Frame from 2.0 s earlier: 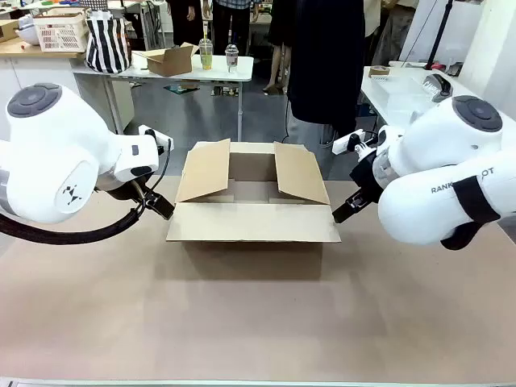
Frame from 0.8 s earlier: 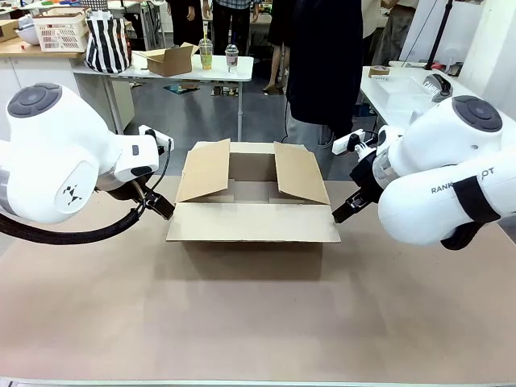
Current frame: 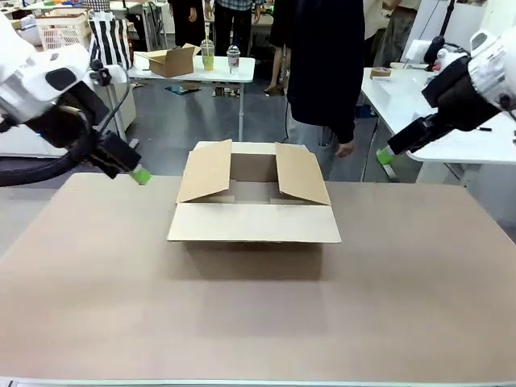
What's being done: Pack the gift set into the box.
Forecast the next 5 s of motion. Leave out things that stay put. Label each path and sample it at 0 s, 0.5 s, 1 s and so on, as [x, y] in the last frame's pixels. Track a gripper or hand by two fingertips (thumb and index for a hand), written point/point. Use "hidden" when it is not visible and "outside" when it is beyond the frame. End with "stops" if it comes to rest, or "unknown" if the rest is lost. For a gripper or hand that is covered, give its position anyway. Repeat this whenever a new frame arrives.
small white case: [428, 119] hidden [428, 119] [428, 119] [428, 119] [428, 119] [428, 119] [428, 119] [428, 119] [428, 119] [415, 82]
hand on the left: [349, 152]/[339, 157] [347, 150]/[336, 156] [347, 149]/[335, 155] [375, 136]/[371, 141] [454, 111]/[465, 114] [453, 113]/[463, 115] [447, 103]/[457, 103] [440, 93]/[450, 91] [438, 112]/[447, 110] [433, 119]/[443, 115] [421, 78]/[427, 74]
robot's left gripper: [147, 187]/[120, 180] [165, 173]/[146, 170] [104, 92]/[132, 117] [107, 94]/[133, 120] [105, 95]/[131, 120] [204, 122]/[182, 135] [232, 167]/[200, 165] [236, 166]/[206, 155] [239, 164]/[208, 154] [237, 160]/[201, 156] [234, 173]/[199, 166]
robot's right gripper: [406, 152]/[378, 160] [399, 159]/[373, 155] [419, 127]/[422, 80] [414, 129]/[417, 83] [420, 128]/[422, 82] stops

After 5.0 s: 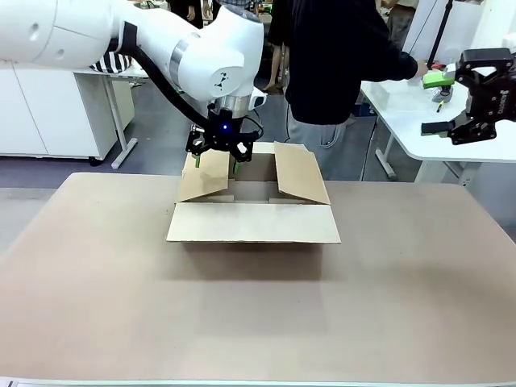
gray pouch with black zipper: [438, 87] [438, 87] [438, 87] [438, 87] [433, 80] [408, 70] [395, 85] [394, 87] hidden hidden hidden
hand on the left: [421, 78]/[427, 74] [423, 80]/[430, 75] [408, 94]/[413, 91] [333, 144]/[328, 152] [316, 147]/[311, 153] [333, 148]/[328, 155] [356, 138]/[350, 145] [395, 118]/[389, 125] [432, 104]/[435, 110] [439, 109]/[444, 114] [422, 99]/[428, 101]
hand on the right: outside outside outside [428, 70]/[441, 68] [428, 67]/[439, 64] [406, 60]/[414, 58] [392, 71]/[399, 69] [386, 65]/[393, 64] outside outside outside
robot's left gripper: [234, 173]/[199, 166] [225, 172]/[191, 163] [206, 154]/[169, 144] [168, 151]/[129, 144] [169, 158]/[130, 162] [160, 156]/[127, 171] [157, 170]/[129, 186] [157, 164]/[128, 181] stops
robot's right gripper: [420, 129]/[422, 83] [420, 129]/[422, 83] [420, 129]/[422, 83] [420, 129]/[422, 83] [420, 129]/[422, 83] [420, 129]/[422, 83] [420, 129]/[422, 83] [420, 129]/[422, 83] [338, 152]/[316, 124] [303, 161]/[271, 164] [313, 168]/[282, 176]

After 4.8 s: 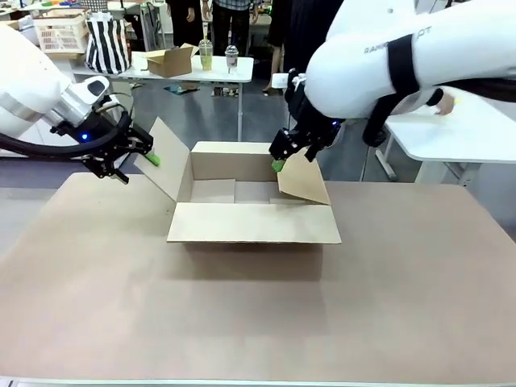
white plastic basket: hidden [400, 93] hidden hidden hidden [400, 93] hidden hidden [318, 101] [299, 103] [268, 107]
gray pouch with black zipper: hidden [397, 87] hidden hidden hidden [397, 87] hidden hidden [314, 97] [297, 99] [268, 102]
small white case: hidden [414, 88] hidden hidden hidden [417, 92] hidden hidden [337, 102] [319, 106] [289, 113]
hand on the left: [440, 109]/[446, 114] [396, 85]/[402, 83] outside outside outside outside outside outside [281, 96]/[282, 109] [260, 94]/[258, 106] [223, 90]/[218, 102]
hand on the right: outside outside outside outside outside outside outside outside [339, 85]/[347, 87] [329, 89]/[337, 93] [310, 95]/[318, 102]
robot's right gripper: [307, 161]/[276, 168] [318, 166]/[283, 176] [297, 158]/[262, 166] [305, 172]/[273, 183] [331, 140]/[296, 154] [358, 136]/[321, 151] [354, 137]/[317, 152] [386, 148]/[347, 151] [376, 179]/[344, 168] [376, 175]/[343, 165] [376, 175]/[343, 165]

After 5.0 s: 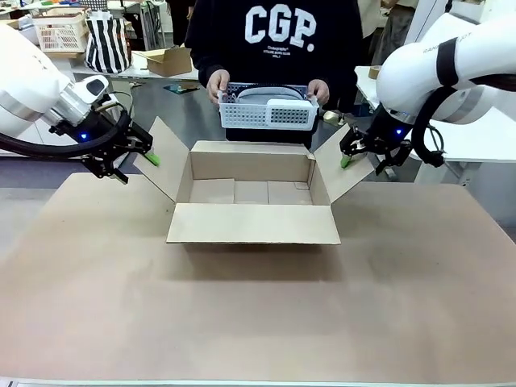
white plastic basket: [268, 107] [251, 156] [254, 187] stops
gray pouch with black zipper: [268, 102] [252, 152] [256, 188] stops
small white case: [289, 113] [277, 166] [279, 204] stops
hand on the left: [223, 90]/[218, 102] [198, 135]/[189, 144] [202, 174]/[193, 178] [226, 121]/[226, 131] [240, 90]/[245, 102] outside outside outside outside [182, 163]/[171, 171] [189, 153]/[180, 164]
hand on the right: [310, 95]/[318, 102] [302, 134]/[313, 140] [298, 172]/[313, 179] [297, 134]/[307, 142] [296, 111]/[304, 120] outside outside outside outside [322, 158]/[330, 166] [312, 151]/[318, 159]
robot's left gripper: [157, 164]/[128, 181] [157, 164]/[128, 181] [157, 164]/[128, 181] [157, 164]/[128, 181] [157, 164]/[128, 181] [157, 164]/[128, 181] [157, 164]/[128, 181] [161, 153]/[133, 172] [51, 12]/[68, 67] [18, 70]/[48, 121] [8, 42]/[42, 98]
robot's right gripper: [376, 175]/[343, 165] [376, 175]/[343, 166] [376, 175]/[343, 166] [376, 175]/[343, 166] [376, 175]/[343, 166] [376, 175]/[343, 166] [376, 175]/[343, 166] [373, 168]/[341, 156] [432, 63]/[426, 8] [449, 117]/[457, 64] [460, 89]/[470, 30]

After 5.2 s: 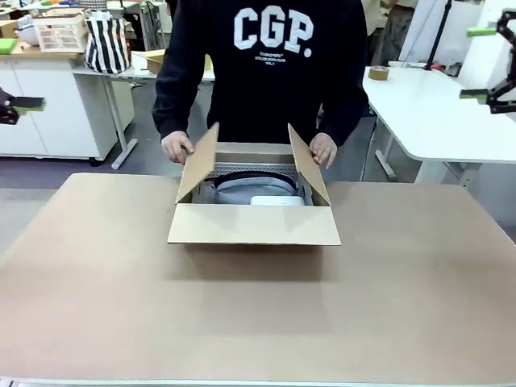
brown cardboard box: [253, 195] [253, 195] [253, 195] [253, 195] [253, 195] [253, 195] [253, 195] [253, 195] [253, 195] [253, 197] [261, 206]
hand on the left: [193, 151]/[184, 163] [197, 157]/[185, 164] [197, 167]/[179, 184] [198, 178]/[173, 203] [201, 171]/[188, 196] [215, 172]/[208, 191] [223, 170]/[215, 191] [227, 178]/[220, 193] [214, 168]/[210, 180] [230, 181]/[208, 210] [235, 154]/[198, 170]
hand on the right: [311, 152]/[317, 161] [310, 159]/[314, 164] [287, 156]/[292, 164] [263, 152]/[270, 165] [258, 152]/[267, 165] [258, 152]/[265, 166] [258, 152]/[265, 167] [261, 151]/[271, 168] [273, 151]/[300, 173] [285, 153]/[288, 176] [288, 165]/[297, 175]

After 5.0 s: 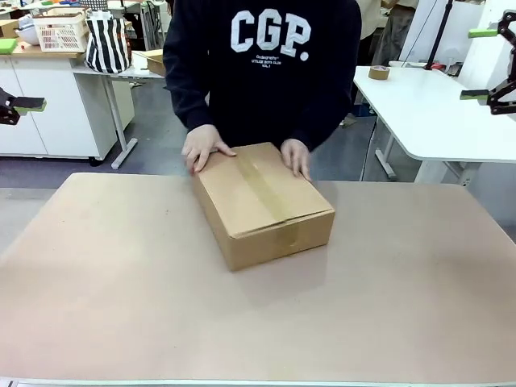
brown cardboard box: [261, 206] [259, 206] [252, 222] stops
hand on the left: [235, 154]/[198, 170] [249, 149]/[226, 162] [251, 160]/[226, 174] stops
hand on the right: [288, 165]/[297, 175] [279, 155]/[293, 167] [282, 169]/[296, 182] stops
robot's left gripper: [9, 46]/[43, 102] [9, 46]/[43, 102] [9, 46]/[43, 102] [9, 46]/[43, 102] [11, 47]/[44, 102] [137, 98]/[149, 105] [177, 118]/[184, 102] [174, 118]/[181, 102] [215, 211]/[221, 182] [219, 210]/[222, 182] [233, 210]/[232, 184]
robot's right gripper: [459, 93]/[469, 35] [459, 93]/[469, 35] [459, 93]/[469, 35] [459, 93]/[469, 35] [452, 96]/[460, 39] [349, 109]/[341, 78] [319, 134]/[312, 142] [317, 138]/[310, 142] [316, 138]/[310, 143] [315, 138]/[309, 143] [311, 156]/[307, 169]

